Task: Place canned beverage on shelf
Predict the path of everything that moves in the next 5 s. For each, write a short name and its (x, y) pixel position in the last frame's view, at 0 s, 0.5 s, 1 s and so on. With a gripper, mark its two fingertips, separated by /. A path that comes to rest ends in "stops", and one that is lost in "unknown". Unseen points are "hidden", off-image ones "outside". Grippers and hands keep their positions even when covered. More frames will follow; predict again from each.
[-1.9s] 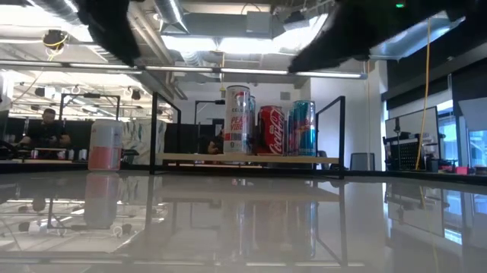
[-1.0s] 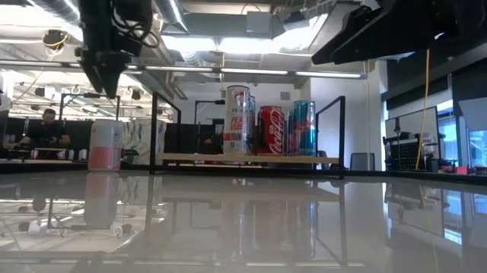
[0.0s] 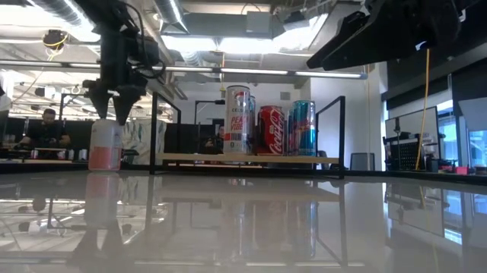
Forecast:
white and pink Spindrift can: (105, 146) (109, 121) (113, 95) (135, 64) (187, 67) (202, 92) (202, 107) (201, 118) (200, 129) (203, 130) (205, 131)
robot's left gripper: (105, 121)/(122, 126) (105, 133)/(119, 136) (107, 111)/(119, 112) (129, 52)/(141, 47) (181, 60)/(192, 53) (199, 80)/(211, 77) (200, 105)/(213, 104) (197, 110)/(213, 108) (194, 119)/(210, 118) (201, 121)/(216, 121) (202, 121)/(217, 121)
robot's right gripper: (319, 59)/(307, 60) (319, 59)/(307, 61) (319, 60)/(307, 60) (319, 60)/(307, 61) (318, 62)/(307, 62) (311, 72)/(300, 69) stops

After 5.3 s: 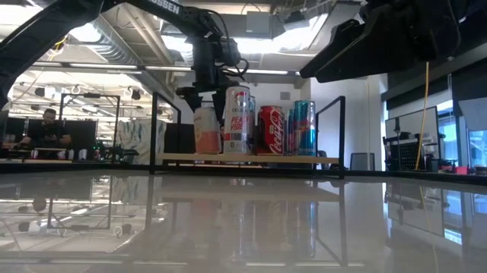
robot's left gripper: (201, 122)/(219, 121) (203, 110)/(220, 109) (202, 64)/(218, 63) (192, 17)/(202, 10) (194, 36)/(197, 24) (197, 67)/(199, 60) (197, 62)/(197, 52) (193, 54)/(188, 36) (193, 52)/(188, 35) (190, 56)/(184, 40) (188, 58)/(181, 43)
robot's right gripper: (312, 71)/(300, 70) (312, 71)/(300, 70) (312, 72)/(300, 70) (314, 71)/(300, 70) (315, 58)/(309, 56) outside/(389, 29) outside outside outside outside (435, 63)/(426, 80)

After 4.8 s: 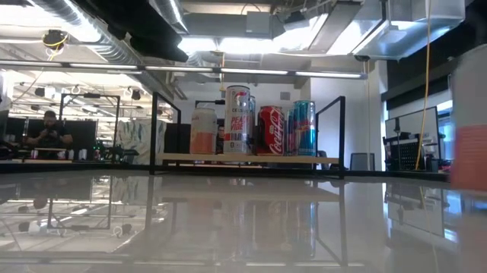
white and pink Spindrift can: (484, 120) (360, 125) (306, 135) (295, 136) (284, 136) stops
robot's left gripper: (188, 58)/(181, 43) (188, 58)/(181, 42) (187, 60)/(179, 43) (187, 58)/(179, 41) (186, 55)/(178, 35) (186, 55)/(178, 35) (219, 62)/(210, 39) (271, 70)/(263, 48) (292, 100)/(288, 84) (293, 99)/(289, 84) (289, 92)/(289, 81)
robot's right gripper: outside (352, 63)/(348, 76) (293, 83)/(296, 92) (272, 81)/(276, 89) (261, 76)/(271, 83) (260, 65)/(267, 79) (312, 24)/(309, 39) (394, 8)/(379, 24) (423, 67)/(409, 67) (406, 88)/(400, 82) (402, 85)/(398, 80)

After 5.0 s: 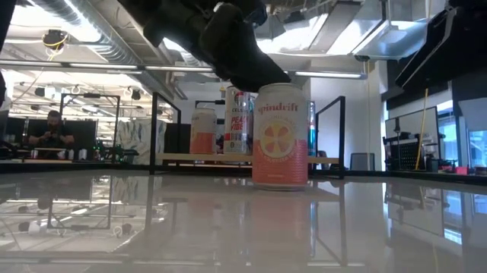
white and pink Spindrift can: (280, 136) (279, 134) (277, 134) (276, 134) (245, 105) (215, 75) (200, 71) (201, 98) (202, 110) (201, 126) (199, 127)
robot's left gripper: (289, 92)/(289, 81) (289, 92)/(283, 76) (285, 96)/(275, 79) (290, 100)/(277, 84) (289, 104)/(283, 89) (243, 57)/(239, 40) (208, 53)/(209, 45) (209, 85)/(210, 81) (210, 91)/(209, 88) (208, 107)/(208, 105) (206, 110)/(206, 108)
robot's right gripper: (402, 85)/(398, 80) (402, 84)/(397, 80) (402, 84)/(397, 79) (399, 82)/(395, 77) (394, 77)/(391, 73) (394, 77)/(391, 73) (390, 74)/(389, 70) (390, 75)/(389, 70) (390, 74)/(388, 69) stops

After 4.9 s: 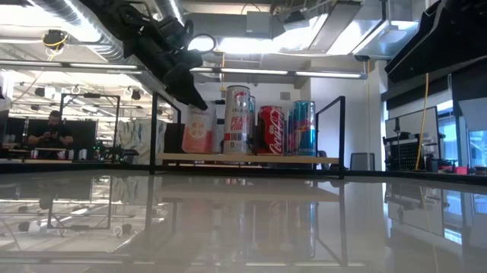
robot's left gripper: (206, 110)/(206, 108) (206, 110)/(206, 108) (205, 111)/(206, 109) (202, 98)/(205, 96) (199, 57)/(198, 50) (171, 45)/(163, 34) (165, 54)/(160, 48) (159, 65)/(157, 64) (153, 62)/(153, 62) (154, 94)/(154, 94) (136, 76)/(136, 76)
robot's right gripper: (388, 72)/(387, 67) (388, 72)/(387, 67) (389, 73)/(387, 68) (389, 73)/(387, 68) (386, 69)/(384, 66) (346, 100)/(345, 89) (327, 100)/(325, 98) (338, 75)/(338, 75) (366, 73)/(366, 73) (376, 83)/(376, 83) (385, 88)/(385, 88)

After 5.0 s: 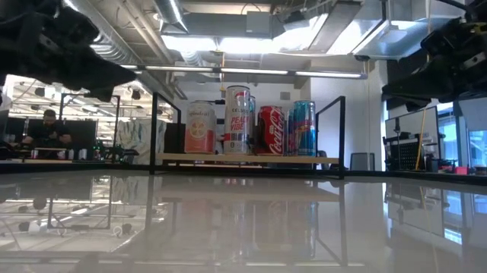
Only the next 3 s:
robot's left gripper: (136, 76)/(136, 76) (117, 81)/(117, 80) (105, 59)/(105, 59) stops

